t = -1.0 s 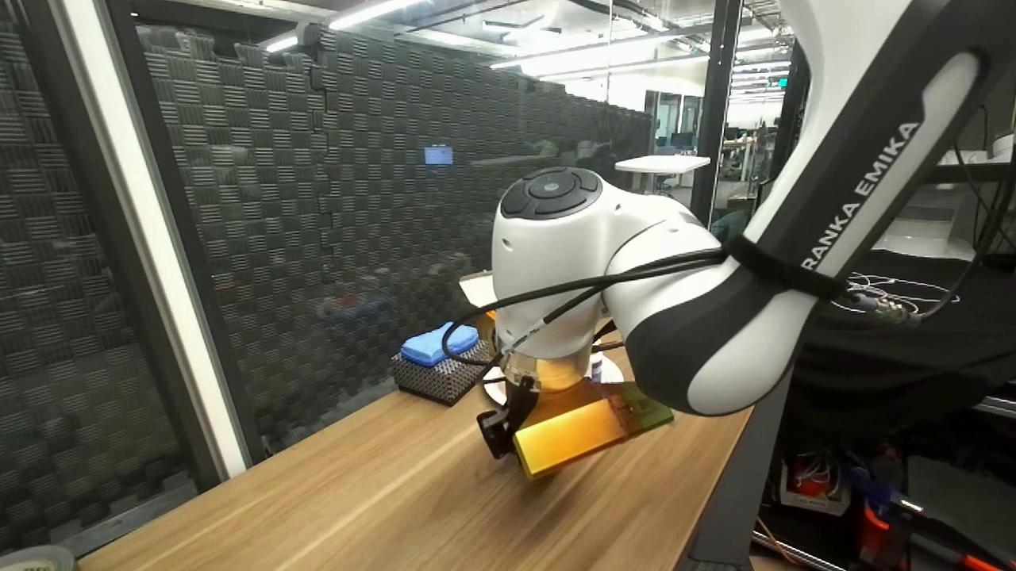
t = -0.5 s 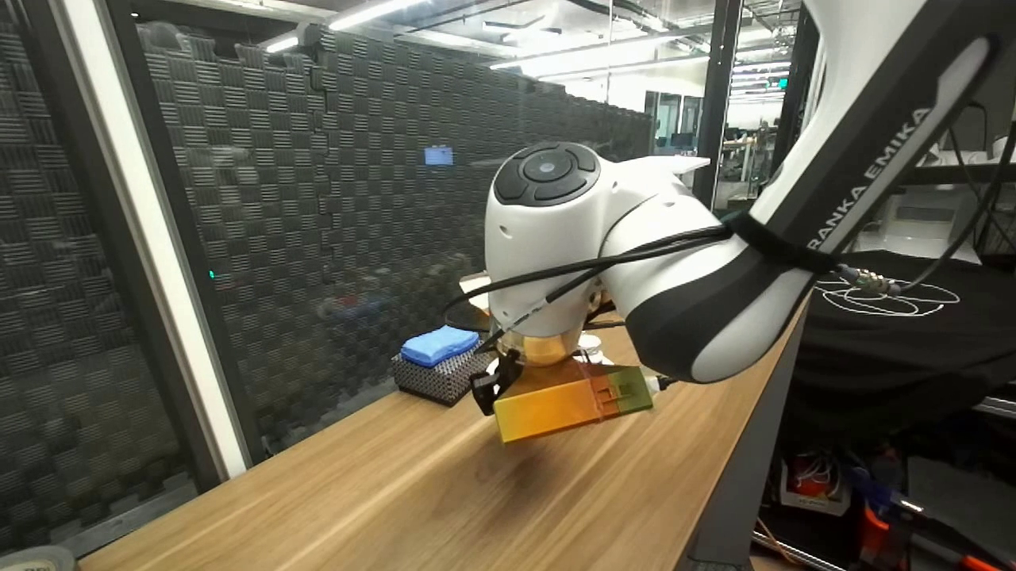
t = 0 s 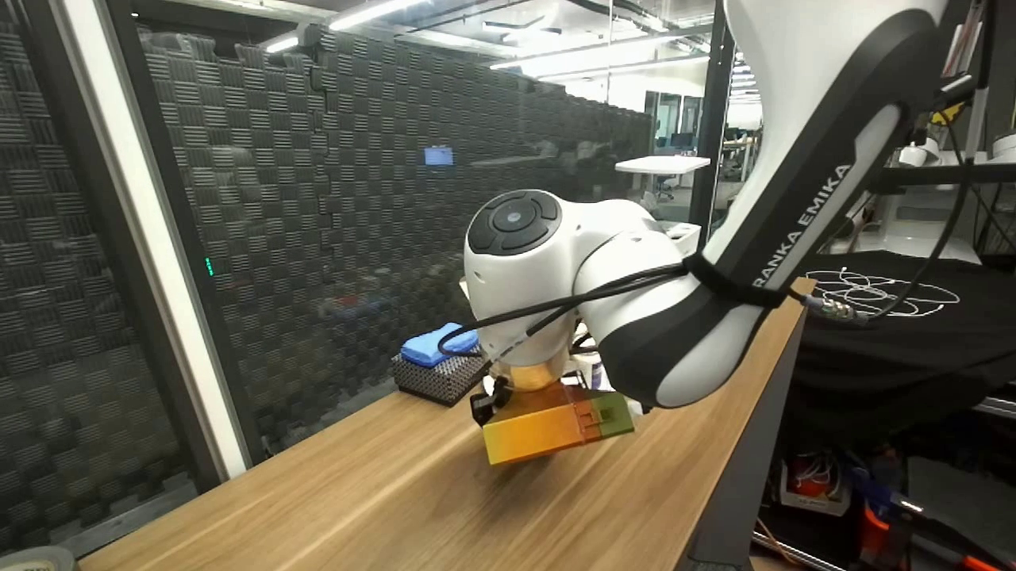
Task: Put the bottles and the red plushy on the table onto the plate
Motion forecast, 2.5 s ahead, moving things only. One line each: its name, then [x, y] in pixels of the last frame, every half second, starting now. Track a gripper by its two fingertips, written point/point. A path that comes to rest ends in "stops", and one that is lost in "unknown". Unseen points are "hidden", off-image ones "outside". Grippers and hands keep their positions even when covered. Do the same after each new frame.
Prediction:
gripper: [548, 425]/[514, 434] [538, 408]/[505, 416] [538, 395]/[506, 402] [547, 390]/[492, 400] [528, 393]/[461, 405] [596, 390]/[519, 428]

